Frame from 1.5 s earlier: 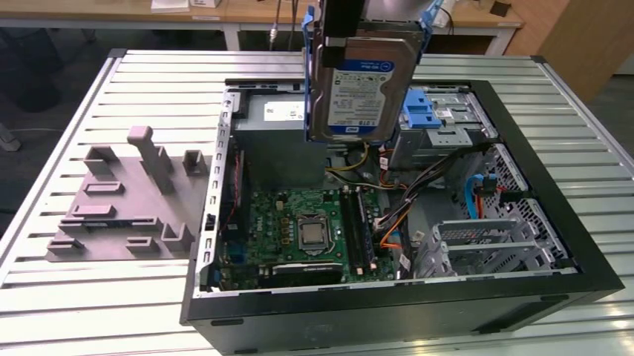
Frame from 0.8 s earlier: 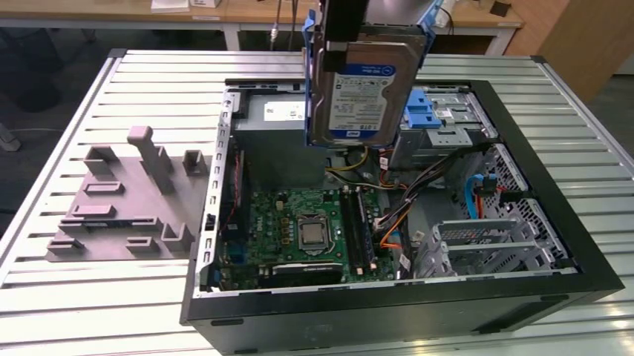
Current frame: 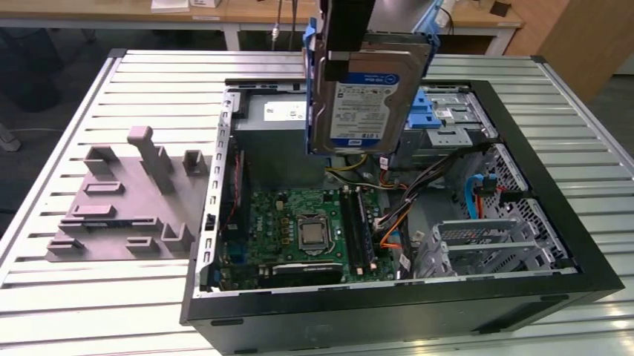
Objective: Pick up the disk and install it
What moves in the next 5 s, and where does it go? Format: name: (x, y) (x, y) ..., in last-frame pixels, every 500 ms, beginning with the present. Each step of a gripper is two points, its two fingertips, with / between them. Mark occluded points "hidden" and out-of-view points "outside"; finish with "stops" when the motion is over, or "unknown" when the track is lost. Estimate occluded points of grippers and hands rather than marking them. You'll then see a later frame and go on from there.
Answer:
hard drive in blue caddy: (365, 94) (366, 97) (367, 100) (369, 108) (372, 116) (378, 124) (389, 133) (400, 141) (412, 148) (429, 149) (438, 151)
gripper: (334, 62)/(336, 79) (335, 67)/(337, 84) (335, 68)/(337, 85) (336, 72)/(338, 90) (338, 83)/(340, 102) (349, 88)/(351, 107) (367, 90)/(370, 110) (372, 104)/(376, 125) (376, 117)/(380, 139) (395, 118)/(401, 140) (410, 118)/(417, 140)

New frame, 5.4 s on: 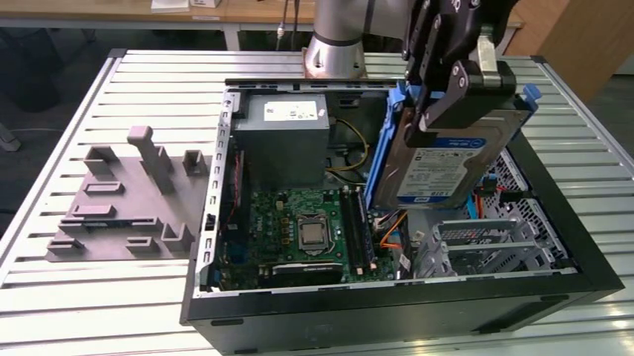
hard drive in blue caddy: (444, 152) (451, 160) (461, 168) (474, 175) (487, 177) (496, 178) (501, 179) (507, 180) (513, 181) (519, 181) (525, 182)
gripper: (411, 120)/(417, 142) (415, 131)/(422, 154) (429, 136)/(437, 159) (443, 142)/(452, 166) (458, 145)/(468, 170) (471, 146)/(482, 170) (474, 148)/(486, 172) (481, 149)/(492, 172) (488, 150)/(500, 174) (495, 152)/(508, 175) (501, 153)/(513, 177)

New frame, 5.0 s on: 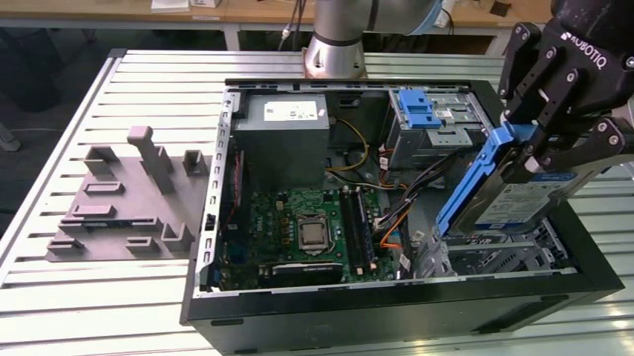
hard drive in blue caddy: (525, 182) (528, 184) (528, 186) (527, 187) (525, 189) (523, 192) (521, 194) (518, 197) (516, 200) (513, 202) (511, 205)
gripper: (501, 153)/(513, 177) (505, 154)/(518, 178) (505, 156)/(518, 180) (503, 159)/(516, 182) (502, 161)/(514, 184) (500, 163)/(513, 186) (499, 166)/(511, 189) (497, 168)/(509, 191) (495, 171)/(507, 194) (493, 174)/(504, 197) (491, 177)/(502, 200)

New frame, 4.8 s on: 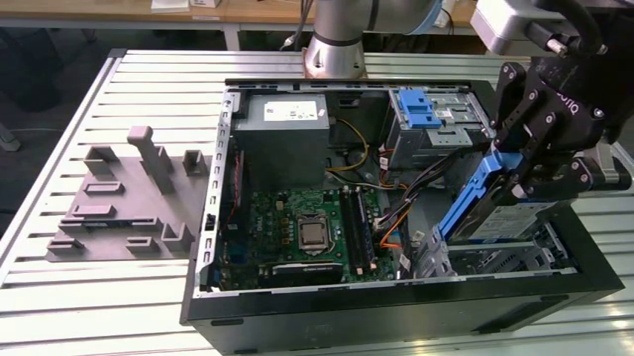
hard drive in blue caddy: (512, 204) (509, 207) (506, 210) (504, 212) (501, 216) (499, 218) (497, 221) (494, 223) (493, 225) stops
gripper: (492, 176)/(503, 199) (489, 179)/(500, 202) (487, 183)/(497, 205) (485, 186)/(495, 208) (482, 189)/(492, 212) (480, 193)/(490, 215) (478, 196)/(487, 218) (476, 198)/(485, 220) (473, 201)/(483, 223) (471, 204)/(480, 226) (470, 206)/(479, 228)

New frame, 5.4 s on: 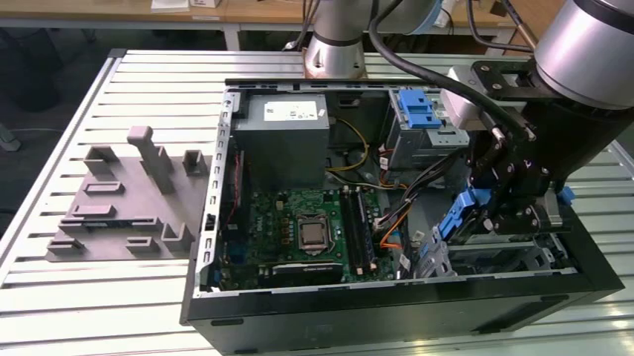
hard drive in blue caddy: (488, 230) (478, 245) (474, 251) stops
gripper: (470, 206)/(479, 228) (469, 205)/(479, 230) (468, 201)/(481, 233) (467, 206)/(478, 234) (469, 216)/(473, 227) (471, 221)/(471, 221) (471, 221)/(471, 221) (471, 221)/(471, 221) (472, 221)/(472, 221) (481, 221)/(481, 221) (491, 220)/(491, 220)

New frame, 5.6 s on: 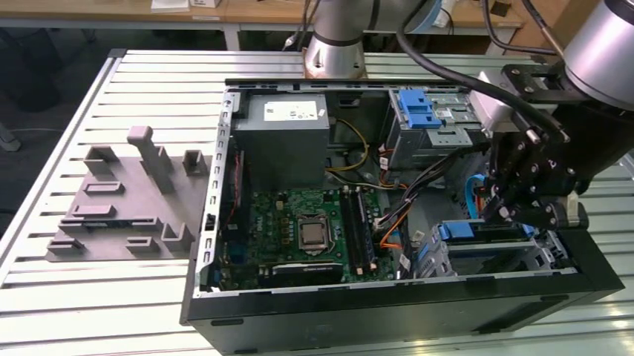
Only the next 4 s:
gripper: (493, 216)/(493, 217) (499, 214)/(499, 215) (509, 210)/(509, 211) (510, 206)/(511, 207) (512, 200)/(512, 200) (514, 196)/(514, 196) (515, 193)/(516, 193) stops

